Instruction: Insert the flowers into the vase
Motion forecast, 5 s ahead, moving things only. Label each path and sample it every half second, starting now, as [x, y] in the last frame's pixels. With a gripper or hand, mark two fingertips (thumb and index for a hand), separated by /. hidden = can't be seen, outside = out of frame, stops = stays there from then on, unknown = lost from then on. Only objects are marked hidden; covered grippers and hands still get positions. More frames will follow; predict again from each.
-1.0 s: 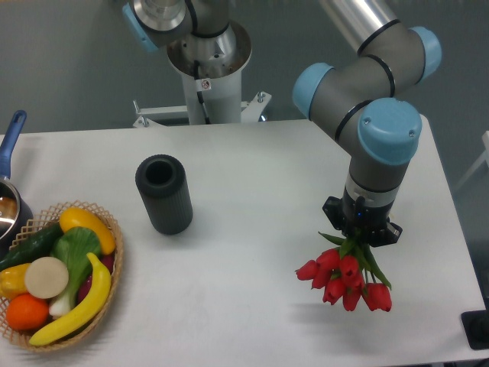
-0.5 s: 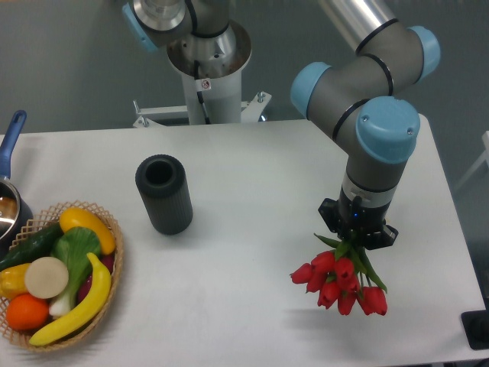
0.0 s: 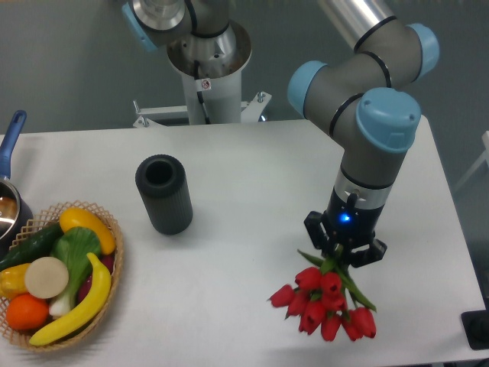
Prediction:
red tulip bouquet: [325, 299] [280, 319] [175, 277] [140, 167] [135, 131] [138, 115] [141, 100] [140, 105] [142, 121] [141, 133] [140, 147]
gripper: [335, 266]/[335, 266] [285, 296]/[285, 296] [185, 268]/[185, 268] [140, 173]/[139, 172] [131, 123]/[131, 122] [148, 109]/[146, 107] [149, 113]/[147, 110] [147, 119]/[143, 116] [148, 134]/[144, 130] [154, 148]/[144, 139] [158, 155]/[143, 140]

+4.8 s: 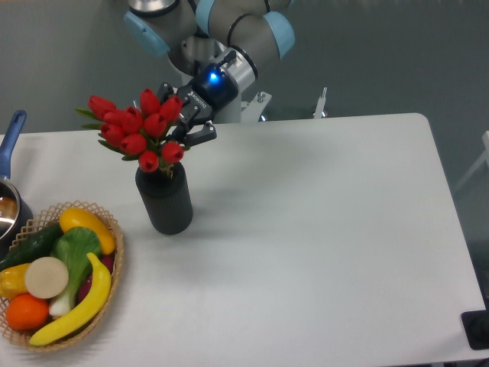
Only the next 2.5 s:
red tulip bouquet: [141, 138] [138, 164] [138, 164] [138, 164] [140, 192] [135, 263]
dark ribbed cylindrical vase: [164, 194] [164, 194] [164, 194] [164, 194] [170, 219] [171, 278]
human hand: outside outside outside [187, 224]/[136, 203] [190, 234]/[141, 220] [191, 299]/[141, 288]
gripper: [155, 152]/[143, 140] [163, 168]/[144, 148] [172, 171]/[141, 139] [207, 167]/[172, 142] [269, 159]/[232, 144] [349, 179]/[308, 166]

